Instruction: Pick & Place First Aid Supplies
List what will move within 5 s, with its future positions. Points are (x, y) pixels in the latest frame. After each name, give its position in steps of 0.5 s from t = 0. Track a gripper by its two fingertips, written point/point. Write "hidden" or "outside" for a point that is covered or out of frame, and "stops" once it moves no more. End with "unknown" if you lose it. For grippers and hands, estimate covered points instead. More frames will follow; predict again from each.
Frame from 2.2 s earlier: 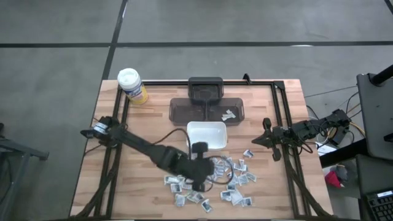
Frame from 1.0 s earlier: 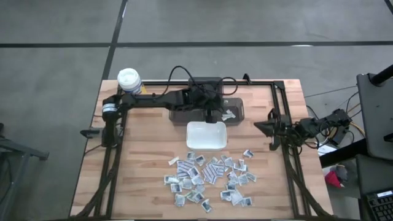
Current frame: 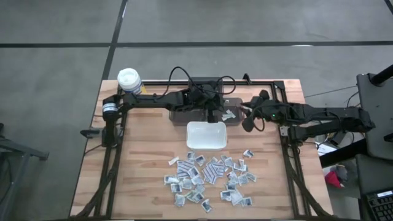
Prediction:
wrapped adhesive bandage: (226, 101) (228, 102) (228, 103) (228, 103) (228, 103) (230, 99) (224, 111) (222, 112) stops
robot's left gripper: (223, 101)/(223, 101) (225, 102)/(225, 102) (225, 102)/(225, 102) (226, 102)/(226, 102) (225, 101)/(225, 101) (206, 84)/(207, 86) (186, 100)/(188, 102) (175, 105)/(176, 107) (169, 107)/(170, 110) (171, 113)/(172, 116) (175, 123)/(176, 126)
robot's right gripper: (238, 107)/(240, 104) (229, 106)/(233, 99) (227, 104)/(230, 100) (228, 102)/(228, 101) (228, 102)/(228, 102) (230, 100)/(230, 100) (225, 111)/(225, 111) (224, 110)/(224, 110) (223, 111)/(224, 110) (224, 110)/(226, 107) (238, 123)/(238, 123)

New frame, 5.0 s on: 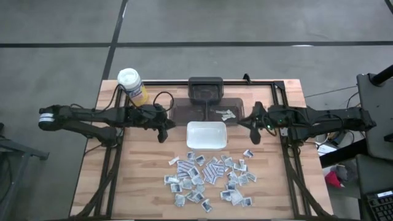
robot's left gripper: (175, 123)/(176, 126) (180, 140)/(180, 140) (186, 164)/(186, 164) (188, 181)/(188, 181) (187, 197)/(187, 197) (188, 196)/(188, 196) (190, 198)/(190, 198) (191, 196)/(191, 196) (188, 196)/(188, 196) (194, 194)/(194, 194) (194, 190)/(196, 193)
robot's right gripper: (238, 123)/(238, 123) (243, 128)/(243, 128) (246, 132)/(246, 132) (251, 131)/(251, 131) stops

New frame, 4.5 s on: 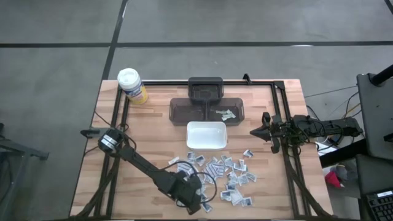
robot's left gripper: (194, 194)/(194, 194) (194, 190)/(196, 193) (194, 186)/(196, 190) (193, 187)/(196, 191) (192, 188)/(195, 191) (192, 187)/(195, 190) (192, 188)/(194, 190) (193, 189)/(194, 189) (194, 188)/(194, 188) (196, 187)/(196, 187) (204, 165)/(204, 165)

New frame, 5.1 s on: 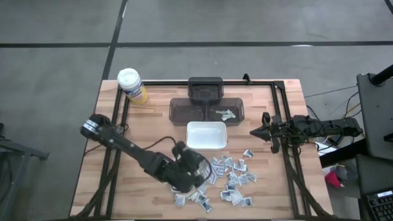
robot's left gripper: (204, 156)/(204, 156) (203, 115)/(203, 115) (194, 100)/(194, 100) (188, 105)/(188, 105) (187, 109)/(187, 109) (187, 110)/(187, 111) (184, 103)/(185, 108) (176, 127)/(178, 130) (175, 163)/(177, 167) (176, 186)/(179, 189) (174, 187)/(178, 188)

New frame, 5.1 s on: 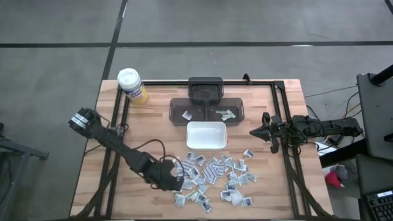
small white wipe packet: (176, 188) hidden hidden hidden hidden (177, 186) (174, 182) (178, 164) (182, 143) (187, 122) (185, 105)
robot's left gripper: (172, 188)/(176, 189) (171, 191)/(175, 191) (171, 190)/(175, 191) (173, 188)/(175, 188) (174, 187)/(174, 187) (170, 193)/(170, 193) (171, 189)/(171, 189) (177, 167)/(177, 167) (180, 151)/(180, 151) (183, 123)/(183, 123) (181, 104)/(181, 104)

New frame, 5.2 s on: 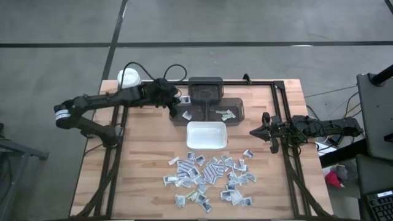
small white wipe packet: (185, 99) (189, 106) (189, 109) stops
robot's left gripper: (180, 101)/(180, 101) (185, 108)/(185, 108) (186, 113)/(186, 113) (182, 112)/(182, 112) (184, 111)/(184, 111) (184, 111)/(184, 111) (181, 111)/(182, 112) (174, 129)/(176, 130) (169, 159)/(172, 160) (167, 171)/(169, 172) (162, 172)/(164, 174)

